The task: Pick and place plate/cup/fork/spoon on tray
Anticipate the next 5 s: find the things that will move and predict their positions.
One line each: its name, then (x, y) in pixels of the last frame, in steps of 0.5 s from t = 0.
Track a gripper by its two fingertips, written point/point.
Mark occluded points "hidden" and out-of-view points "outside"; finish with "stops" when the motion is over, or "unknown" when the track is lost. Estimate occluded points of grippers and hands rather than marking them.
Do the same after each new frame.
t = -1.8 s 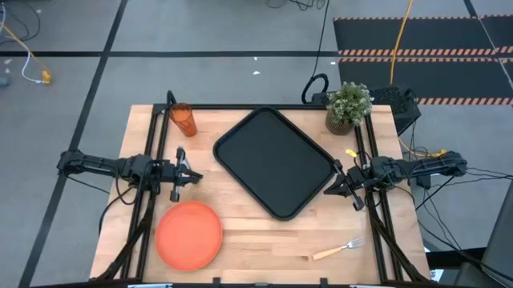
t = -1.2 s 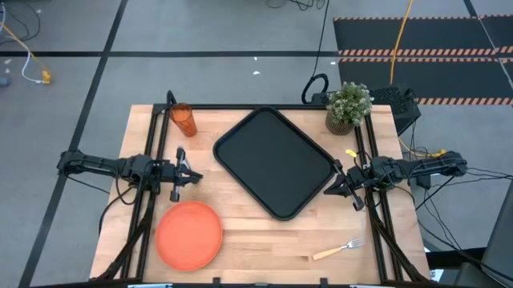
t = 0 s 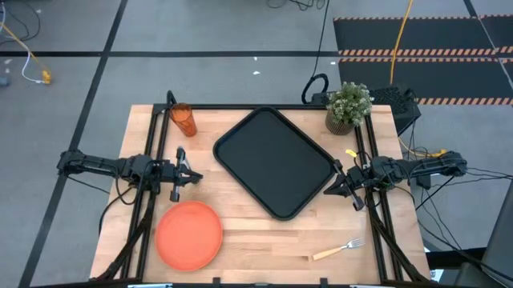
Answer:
robot's left gripper: (203, 177)/(203, 179) (197, 170)/(197, 171) (188, 164)/(188, 165) (191, 136)/(191, 137) (209, 136)/(210, 137) (239, 155)/(239, 156) (232, 175)/(231, 177) (243, 172)/(237, 182) (242, 174)/(236, 182) (246, 184)/(246, 186) (250, 194)/(249, 196)
robot's right gripper: (323, 194)/(323, 194) (323, 194)/(323, 194) (330, 188)/(330, 188) (332, 186)/(332, 186) (328, 169)/(328, 169) (328, 169)/(328, 169) (321, 175)/(321, 175) (321, 183)/(321, 183) stops

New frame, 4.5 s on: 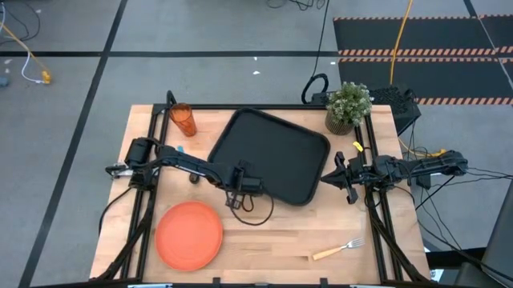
black tray: (269, 157) (266, 162) (263, 168) (263, 171) (262, 173) (261, 173) (257, 176) stops
robot's left gripper: (246, 184)/(246, 186) (250, 194)/(249, 196) (252, 204)/(252, 206) (254, 209)/(254, 211) (253, 209)/(253, 214) (253, 208)/(253, 216) (231, 221)/(232, 228) (232, 211)/(233, 219) (234, 212)/(233, 219) (238, 214)/(239, 221) (241, 215)/(242, 222)

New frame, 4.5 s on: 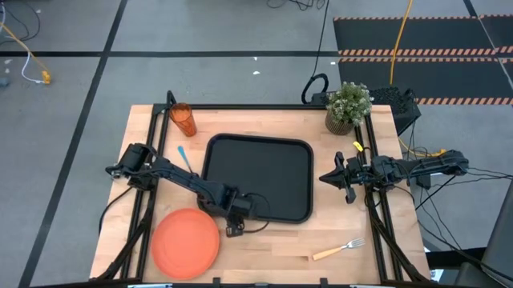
robot's left gripper: (238, 214)/(239, 221) (241, 215)/(242, 222) (242, 212)/(244, 218) (244, 212)/(245, 217) (248, 215)/(248, 219) (242, 209)/(241, 212) (221, 220)/(221, 222) (226, 238)/(229, 249) (211, 258)/(221, 269) (213, 268)/(223, 279) (214, 268)/(224, 277)

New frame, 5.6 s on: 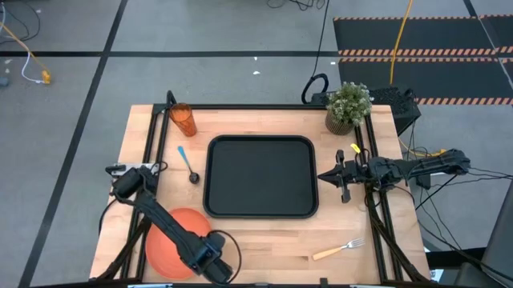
orange plate: (180, 243) (180, 249) (184, 252) (199, 222) (213, 197) (228, 175) (239, 176) (247, 177) stops
robot's left gripper: (203, 259)/(214, 268) (204, 269)/(205, 271) (207, 271)/(207, 271) (217, 246)/(217, 246) (227, 220)/(227, 221) (242, 199)/(242, 199) (253, 201)/(254, 204) (271, 198)/(273, 207) (318, 196)/(319, 206) (319, 176)/(321, 188) (287, 170)/(289, 181)
robot's right gripper: (317, 178)/(317, 178) (317, 178)/(317, 178) (317, 178)/(317, 178) (317, 178)/(317, 178) (317, 178)/(317, 178) (317, 179)/(317, 179) (317, 179)/(317, 179) (318, 165)/(318, 165) (316, 170)/(317, 167) (315, 177)/(315, 174) (312, 178)/(313, 174)

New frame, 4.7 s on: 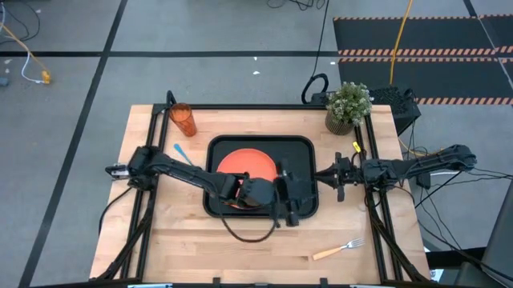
orange plate: (247, 178) (247, 178) (247, 178) (247, 178) (247, 178) (247, 179) (256, 174) (260, 180) (258, 185) stops
robot's left gripper: (314, 180)/(317, 192) (269, 168)/(270, 179) (255, 175)/(255, 187) (240, 178)/(239, 190) stops
robot's right gripper: (314, 179)/(315, 176) (306, 175)/(307, 169) (283, 182)/(283, 174) (279, 199)/(276, 191) (274, 198)/(271, 191) (272, 199)/(270, 192) (272, 194)/(272, 194) (271, 204)/(271, 204) (271, 212)/(270, 211) (270, 207)/(268, 201) (273, 211)/(271, 203)

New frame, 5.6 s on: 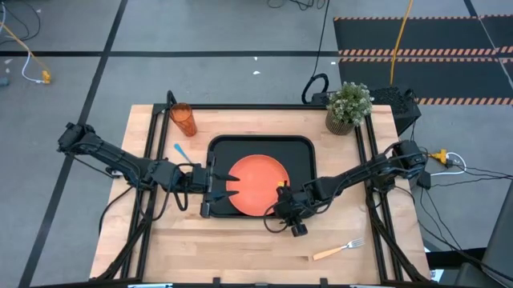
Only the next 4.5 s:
robot's left gripper: (240, 180)/(239, 192) (240, 180)/(239, 192) (240, 180)/(239, 192) (240, 180)/(239, 192) (240, 180)/(239, 192) (236, 161)/(239, 172) (214, 140)/(222, 147) (193, 134)/(201, 139) (182, 125)/(189, 131) (181, 116)/(187, 122)
robot's right gripper: (279, 223)/(276, 216) (276, 219)/(274, 212) (275, 223)/(273, 216) (274, 219)/(272, 212) (274, 218)/(272, 211) (272, 199)/(271, 191) (271, 185)/(272, 176) (285, 186)/(285, 178) (288, 175)/(289, 167) (288, 174)/(289, 166)

